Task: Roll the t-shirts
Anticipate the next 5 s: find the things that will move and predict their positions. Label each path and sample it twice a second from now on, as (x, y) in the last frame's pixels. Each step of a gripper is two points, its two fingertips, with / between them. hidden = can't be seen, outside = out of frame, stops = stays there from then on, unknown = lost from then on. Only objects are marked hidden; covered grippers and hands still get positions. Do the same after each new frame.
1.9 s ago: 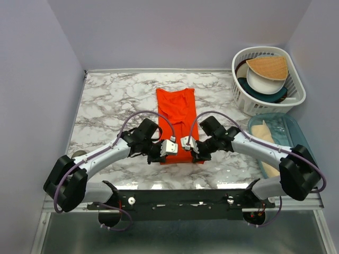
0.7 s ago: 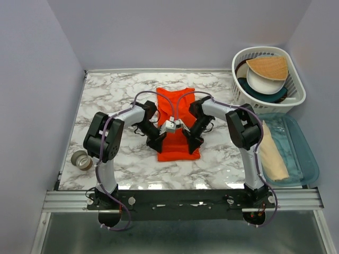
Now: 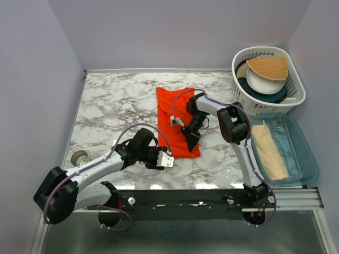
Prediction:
orange-red t-shirt: (177, 124) (177, 124) (177, 124) (177, 124) (176, 125) (175, 126) (175, 126) (175, 126) (176, 127) (177, 129) (178, 131)
robot's left gripper: (165, 156)/(164, 165) (169, 149)/(169, 159) (167, 151)/(166, 162) (170, 156)/(169, 158) (167, 157)/(167, 157) (170, 156)/(170, 156) (169, 154)/(169, 154) (164, 149)/(165, 162) (166, 152)/(167, 157) (167, 154)/(167, 154) (164, 156)/(164, 156)
robot's right gripper: (190, 152)/(190, 151) (190, 152)/(190, 151) (190, 152)/(190, 152) (190, 152)/(190, 151) (206, 143)/(207, 133) (190, 160)/(188, 150) (187, 155)/(187, 152) (187, 152)/(187, 152) (187, 153)/(187, 153) (191, 154)/(191, 154) (190, 156)/(190, 156)

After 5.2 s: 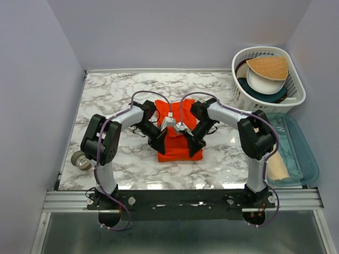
robot's left gripper: (165, 154)/(165, 154) (164, 151)/(164, 151) (152, 144)/(154, 146) (158, 151)/(159, 163) (165, 151)/(164, 164) (166, 150)/(166, 160) (166, 155)/(166, 155) (163, 158)/(163, 158) (167, 156)/(167, 156) (167, 153)/(167, 153) (163, 153)/(163, 163)
robot's right gripper: (189, 155)/(189, 155) (188, 152)/(188, 152) (185, 149)/(185, 149) (186, 149)/(186, 149) (186, 149)/(186, 149) (186, 149)/(186, 149) (187, 149)/(187, 147) (205, 139)/(204, 125) (192, 164)/(188, 146) (185, 158)/(183, 148) (184, 151)/(184, 151)

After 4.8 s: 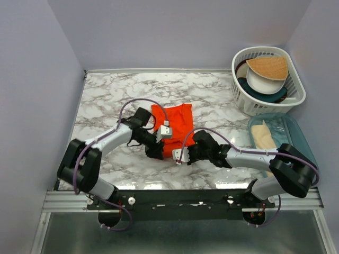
robot's left gripper: (164, 153)/(164, 159) (164, 151)/(165, 161) (164, 154)/(164, 154) (165, 153)/(165, 153) (164, 149)/(165, 150) (156, 137)/(158, 138) (163, 151)/(163, 163) (166, 146)/(166, 158) (169, 147)/(168, 156) (169, 149)/(169, 151) (168, 152)/(168, 153)
robot's right gripper: (184, 151)/(184, 151) (184, 152)/(184, 152) (185, 154)/(185, 154) (188, 153)/(188, 153) (188, 153)/(188, 153) (189, 149)/(189, 149) (188, 150)/(188, 150) (188, 150)/(188, 150) (188, 150)/(188, 150) (194, 134)/(197, 131) (199, 159)/(198, 141)

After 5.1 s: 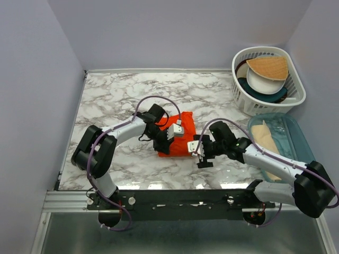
orange-red t-shirt: (176, 135) (175, 136) (174, 137) (173, 138) (174, 139) (174, 140) (175, 144) (175, 148) (174, 149) stops
robot's left gripper: (169, 152)/(169, 153) (169, 152)/(169, 153) (164, 150)/(164, 158) (165, 147)/(166, 158) (163, 145)/(166, 160) (163, 151)/(165, 162) (163, 160)/(163, 160) (160, 161)/(160, 161) (159, 162)/(159, 162) (151, 154)/(151, 159) (156, 150)/(156, 166)
robot's right gripper: (196, 162)/(194, 144) (189, 160)/(186, 143) (187, 149)/(187, 149) (187, 150)/(187, 150) (188, 150)/(188, 150) (188, 152)/(188, 152) (188, 155)/(188, 155) (188, 156)/(188, 156) (188, 160)/(188, 159) (183, 155)/(182, 155) (182, 155)/(182, 155)

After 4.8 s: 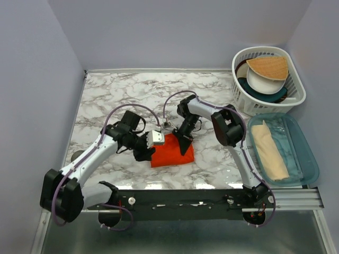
orange-red t-shirt: (172, 150) (172, 150) (172, 150) (173, 150) (175, 154) (177, 157) (176, 158) (176, 156) (176, 153) stops
robot's left gripper: (151, 151)/(152, 160) (159, 152)/(159, 166) (159, 156)/(158, 170) (161, 157)/(160, 164) (164, 158)/(164, 162) (164, 166)/(163, 170) (164, 167)/(163, 170) (165, 163)/(165, 166) (165, 161)/(166, 164) stops
robot's right gripper: (182, 155)/(182, 155) (182, 155)/(182, 155) (182, 155)/(182, 155) (180, 155)/(183, 155) (205, 143)/(208, 134) (198, 166)/(194, 148) (193, 170)/(186, 153) (193, 175)/(186, 157) (192, 179)/(185, 162) (190, 174)/(186, 158) (189, 172)/(185, 156)

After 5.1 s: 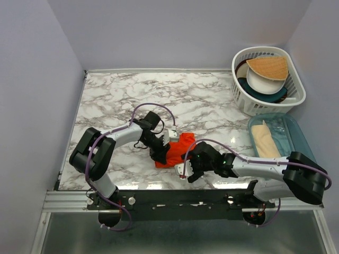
orange-red t-shirt: (176, 152) (175, 151) (177, 153) (179, 153) (180, 151) (180, 151) (180, 153) (180, 156) (180, 160) (177, 158) (176, 155)
robot's left gripper: (166, 160)/(166, 164) (164, 156)/(164, 163) (160, 152)/(161, 168) (168, 156)/(166, 172) (168, 160)/(168, 165) (167, 161)/(167, 161) (168, 163)/(168, 163) (166, 164)/(166, 164) (163, 161)/(163, 161) (160, 157)/(160, 157) (152, 140)/(153, 144)
robot's right gripper: (188, 170)/(184, 156) (185, 157)/(185, 157) (188, 160)/(188, 160) (190, 159)/(190, 159) (191, 159)/(191, 159) (196, 169)/(193, 151) (194, 167)/(191, 150) (189, 154)/(189, 154) (191, 158)/(191, 158) (188, 155)/(188, 155) (186, 152)/(186, 152)

